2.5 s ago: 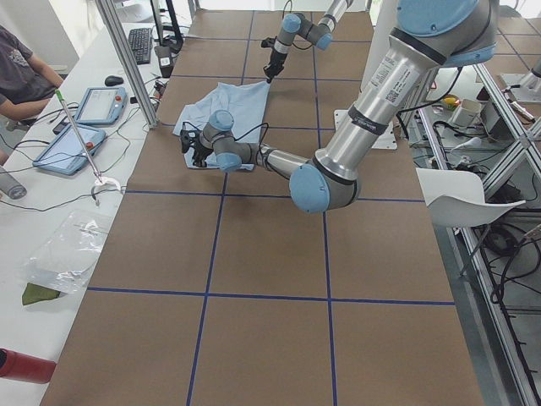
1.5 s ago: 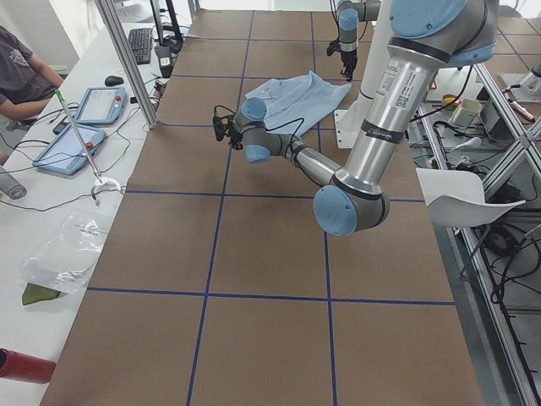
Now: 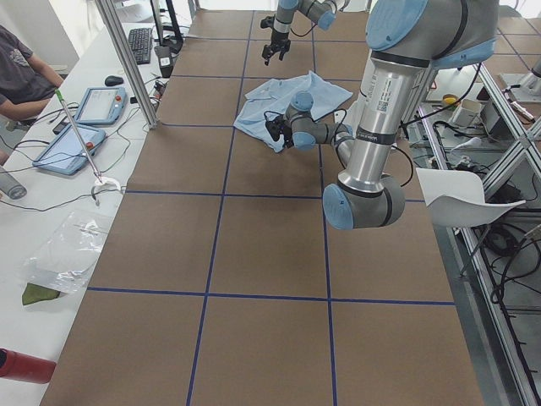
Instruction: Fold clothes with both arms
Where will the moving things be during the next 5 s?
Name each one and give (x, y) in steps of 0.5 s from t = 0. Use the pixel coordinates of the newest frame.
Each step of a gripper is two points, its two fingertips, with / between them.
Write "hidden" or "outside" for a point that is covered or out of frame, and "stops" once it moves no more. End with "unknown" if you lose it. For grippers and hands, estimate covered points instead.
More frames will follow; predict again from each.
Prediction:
light blue shirt: (288, 107) (288, 107) (287, 108) (281, 112) (266, 121) (256, 128) stops
robot's left gripper: (283, 146)/(277, 134) (285, 149)/(279, 139) (283, 147)/(281, 144) (260, 146)/(260, 146) (215, 148)/(215, 148) (197, 150)/(197, 149) (198, 164)/(197, 154) (206, 173)/(206, 162) (210, 178)/(210, 167) stops
robot's right gripper: (267, 65)/(280, 60) (262, 66)/(275, 62) (258, 67)/(271, 64) (257, 67)/(270, 63) (256, 67)/(269, 63) (253, 73)/(266, 70) (263, 90)/(272, 85) (285, 108)/(283, 96) (293, 115)/(285, 103) (296, 121)/(286, 109) (295, 122)/(286, 110)

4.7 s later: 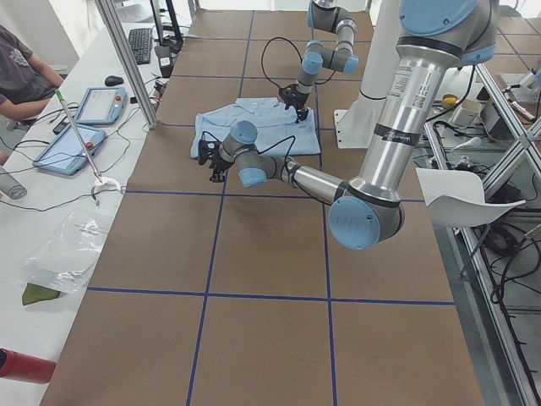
robot's left gripper: (212, 180)/(211, 168) (212, 179)/(211, 167) (213, 175)/(213, 164) (216, 172)/(216, 160) (217, 170)/(217, 158) stops
robot's right gripper: (296, 123)/(286, 110) (294, 119)/(285, 107) (293, 104)/(284, 92) (296, 94)/(287, 82) (297, 98)/(294, 85) (300, 106)/(309, 99) (298, 109)/(310, 106) (298, 110)/(308, 107) stops

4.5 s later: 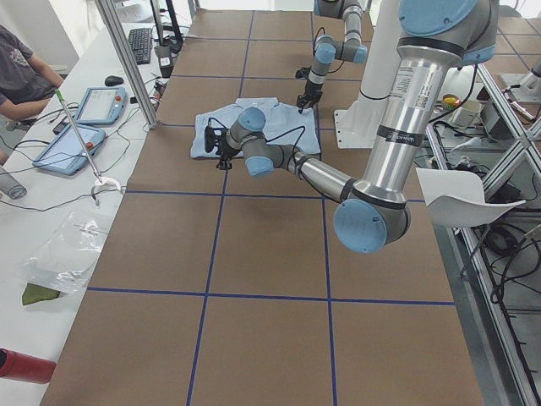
robot's left gripper: (218, 167)/(218, 155) (218, 167)/(218, 155) (218, 167)/(218, 155) (218, 167)/(218, 155) (228, 158)/(226, 146) (276, 148)/(271, 137) (305, 152)/(299, 142) (318, 155)/(312, 146) stops
robot's right gripper: (300, 113)/(309, 110) (300, 113)/(309, 110) (303, 113)/(307, 111) (305, 112)/(306, 111) (305, 109)/(306, 109) stops

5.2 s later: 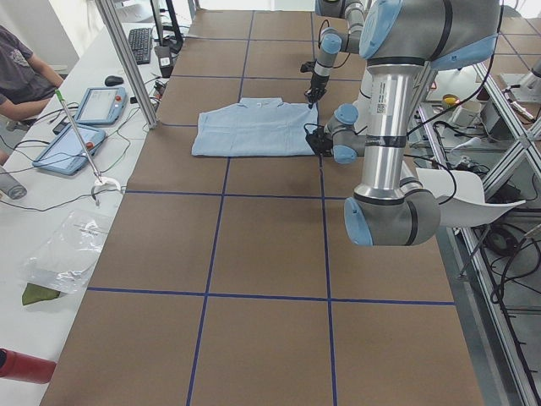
light blue shirt: (257, 129) (257, 129) (257, 128) (262, 124) (255, 125) (248, 126) (245, 127) stops
robot's left gripper: (318, 154)/(314, 149) (318, 153)/(315, 149) (317, 144)/(317, 144) (321, 111)/(321, 111) (290, 106)/(289, 106) (253, 114)/(253, 114) (232, 125)/(232, 125) (212, 141)/(212, 141) (198, 155)/(193, 139) (196, 159)/(194, 139) (188, 186)/(195, 165)
robot's right gripper: (310, 108)/(310, 108) (310, 108)/(310, 108) (310, 107)/(310, 107) (309, 88)/(309, 88) (284, 75)/(284, 75) (254, 79)/(254, 79) (237, 92)/(237, 92) (224, 103)/(224, 103) (201, 96)/(211, 92) (203, 75)/(214, 69) (217, 36)/(223, 28)

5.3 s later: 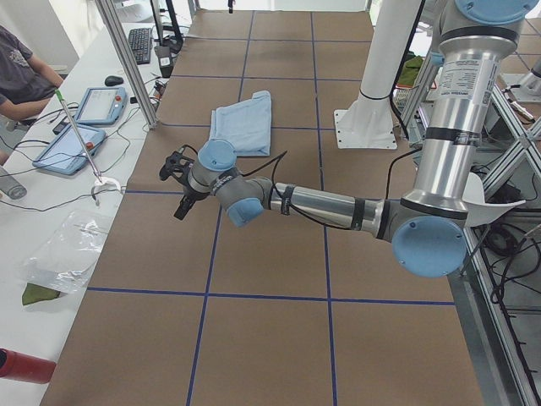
robot's left gripper: (180, 213)/(194, 191) (182, 241)/(201, 219) (205, 263)/(221, 238) (223, 267)/(238, 241) (225, 271)/(239, 244) (228, 267)/(242, 241) (238, 264)/(252, 238) (232, 265)/(247, 239) stops
robot's right gripper: (230, 14)/(233, 6) (247, 2)/outside (251, 2)/outside (252, 5)/outside (255, 8)/(256, 2) (257, 12)/(258, 5) (258, 17)/(257, 10) (257, 22)/(256, 15) (255, 21)/(254, 14) (261, 18)/(260, 11) (264, 16)/(263, 9)

